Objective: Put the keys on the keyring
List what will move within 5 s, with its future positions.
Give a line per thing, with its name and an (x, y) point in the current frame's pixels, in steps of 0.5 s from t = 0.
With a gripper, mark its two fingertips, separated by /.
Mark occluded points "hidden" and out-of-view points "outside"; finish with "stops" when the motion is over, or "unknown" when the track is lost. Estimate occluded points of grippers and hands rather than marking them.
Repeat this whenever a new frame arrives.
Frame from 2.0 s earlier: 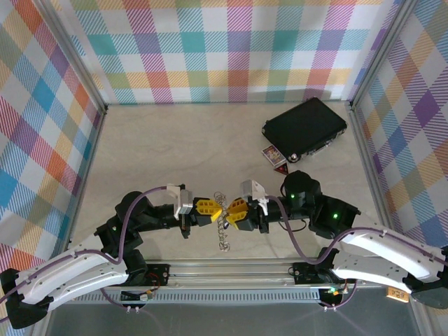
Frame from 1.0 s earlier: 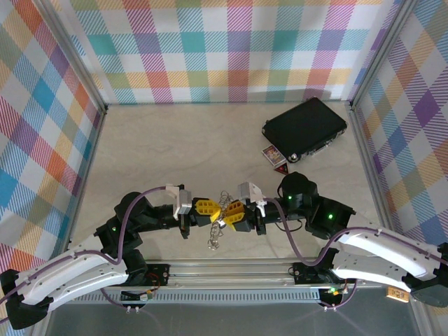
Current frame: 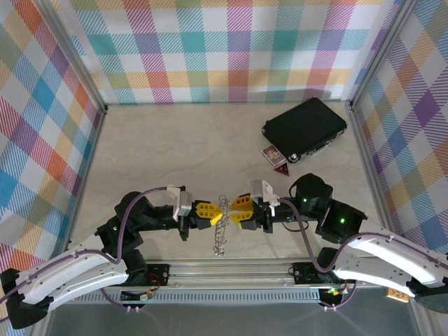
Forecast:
large metal keyring with small rings: (221, 225) (222, 225) (225, 223) (228, 220) (231, 218) (228, 219) (228, 218) (228, 219) (226, 220) (225, 217) (225, 215)
silver key with black tag: (227, 219) (226, 218) (228, 215) (230, 212) stops
robot's left gripper: (222, 212)/(222, 212) (222, 211)/(222, 211) (221, 209)/(222, 211) (214, 200)/(217, 212) (223, 202)/(225, 210) (228, 205)/(229, 208) (227, 204)/(229, 209) (229, 207)/(229, 207) (226, 208)/(226, 208) (225, 204)/(225, 204) (227, 201)/(227, 202)
robot's right gripper: (230, 217)/(230, 209) (224, 216)/(224, 211) (224, 212)/(224, 212) (232, 208)/(232, 207) (232, 209)/(232, 209) (231, 208)/(231, 207) (232, 209)/(232, 209) (232, 210)/(232, 209) (230, 211)/(230, 210) (232, 219)/(231, 212) (233, 214)/(233, 213)

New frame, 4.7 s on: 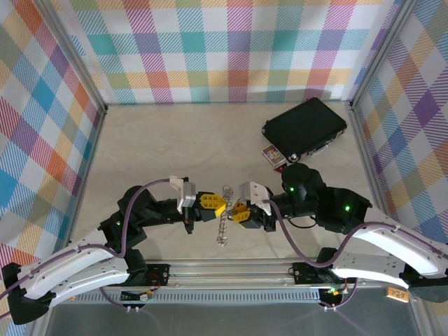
large metal keyring with small rings: (225, 215) (226, 214) (227, 214) (225, 217) (225, 219) (228, 219) stops
silver key with black tag: (230, 213) (233, 211) (235, 213) (239, 210) (241, 209) (239, 210) (238, 211) (238, 216) (237, 218) (235, 218) (237, 212)
robot's left gripper: (226, 203)/(226, 203) (228, 201)/(228, 202) (228, 201)/(228, 202) (229, 204)/(229, 204) (228, 204)/(228, 204) (228, 204)/(228, 204) (222, 195)/(224, 205) (227, 204)/(228, 213) (231, 207)/(231, 212) (230, 210)/(230, 211) (230, 206)/(230, 206)
robot's right gripper: (233, 218)/(233, 213) (231, 212)/(231, 212) (241, 216)/(241, 205) (234, 214)/(235, 203) (231, 211)/(231, 204) (230, 208)/(230, 208) (235, 207)/(235, 207) (235, 212)/(235, 212) (235, 215)/(235, 214) (234, 215)/(234, 215) (233, 218)/(233, 210)

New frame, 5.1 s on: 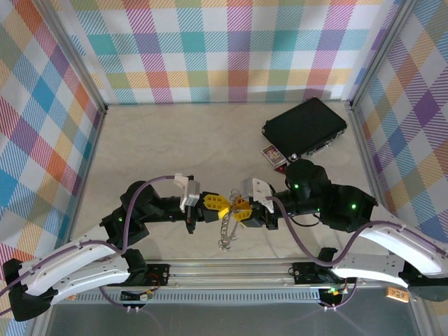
silver key with black tag: (238, 211) (237, 212) (236, 214) (235, 216) (236, 218) (236, 220) (236, 215) stops
robot's right gripper: (234, 217)/(233, 209) (235, 214)/(235, 206) (232, 214)/(232, 204) (233, 207)/(233, 207) (235, 205)/(235, 205) (233, 210)/(233, 210) (233, 211)/(233, 211) (234, 212)/(234, 207) (235, 208)/(235, 207) stops

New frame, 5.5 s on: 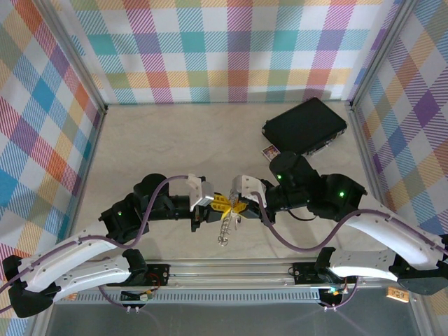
silver key with black tag: (237, 220) (236, 213) (238, 212) (239, 216) (240, 213) (239, 212) (239, 212) (238, 212) (240, 212) (243, 214) (243, 213)
robot's left gripper: (231, 204)/(231, 207) (231, 206)/(231, 206) (233, 202)/(233, 202) (236, 201)/(236, 201) (230, 193)/(231, 200) (229, 198)/(230, 204) (232, 200)/(233, 205) (232, 204)/(232, 204) (234, 201)/(234, 202) (234, 201)/(234, 202) (234, 195)/(234, 203)

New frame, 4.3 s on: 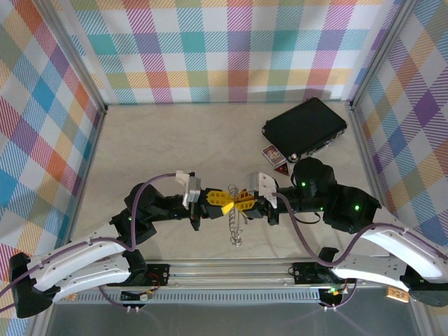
silver key with black tag: (243, 215) (243, 214) (244, 213) (244, 215) (244, 216) (242, 203) (242, 202) (233, 209) stops
robot's left gripper: (234, 201)/(234, 201) (235, 202)/(235, 202) (230, 192)/(232, 201) (232, 199)/(232, 203) (231, 203)/(231, 203) (231, 199)/(231, 199) (230, 199)/(230, 199) (229, 199)/(229, 199) stops
robot's right gripper: (235, 206)/(235, 203) (236, 206)/(236, 205) (236, 204)/(236, 204) (235, 205)/(235, 205) (235, 205)/(235, 205) (235, 207)/(236, 199) (239, 208)/(239, 199) (239, 212)/(239, 199) (235, 219)/(234, 207) (230, 221)/(229, 209) (228, 222)/(227, 206)

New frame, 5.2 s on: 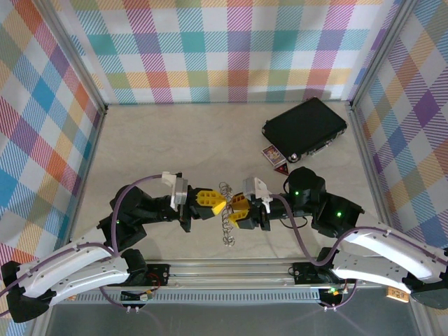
large metal keyring with small rings: (227, 214) (230, 215) (231, 217) (232, 216) (233, 211) (231, 207) (225, 199) (215, 173) (206, 156) (200, 158) (200, 164)
silver key with black tag: (230, 209) (232, 204) (237, 201) (239, 201) (241, 198) (236, 194) (230, 188) (224, 162) (211, 145) (203, 145) (203, 154)
robot's left gripper: (225, 201)/(225, 201) (224, 200)/(224, 200) (227, 201)/(227, 201) (231, 204)/(231, 204) (226, 193)/(230, 206) (219, 189)/(228, 215) (206, 185)/(222, 209) (202, 183)/(220, 205) (199, 183)/(218, 204) stops
robot's right gripper: (227, 217)/(227, 209) (229, 208)/(229, 208) (236, 205)/(236, 205) (240, 204)/(241, 204) (242, 200)/(242, 200) (239, 197)/(239, 197) (234, 186)/(235, 185) (229, 164)/(229, 164) (209, 147)/(210, 147) (202, 152)/(202, 152) (203, 161)/(204, 161)

